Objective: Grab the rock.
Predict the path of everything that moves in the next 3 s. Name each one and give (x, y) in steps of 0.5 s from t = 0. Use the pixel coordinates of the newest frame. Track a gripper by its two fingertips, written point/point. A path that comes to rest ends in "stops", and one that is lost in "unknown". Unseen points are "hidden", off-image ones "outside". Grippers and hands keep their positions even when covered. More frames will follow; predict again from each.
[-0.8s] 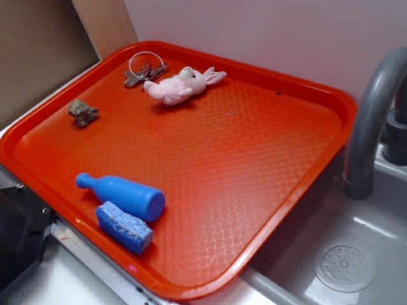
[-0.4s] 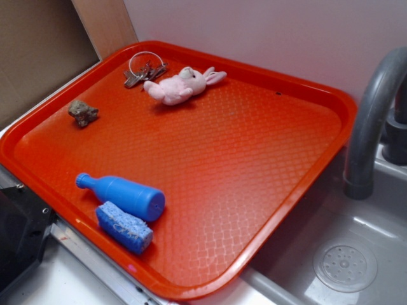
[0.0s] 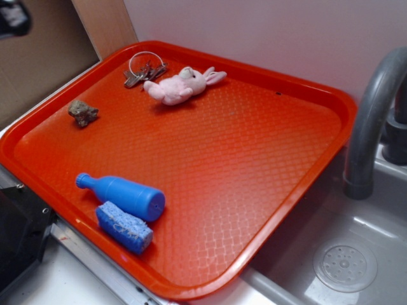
brown rock: (83, 112) (83, 112) (82, 113) (82, 113) (82, 114) (81, 117) (80, 122)
robot's right gripper: outside/(25, 19) (28, 66)/(78, 46) (42, 72)/(85, 48) (59, 94)/(101, 76) (63, 114)/(105, 100) (68, 114)/(107, 100) (73, 121)/(102, 112)

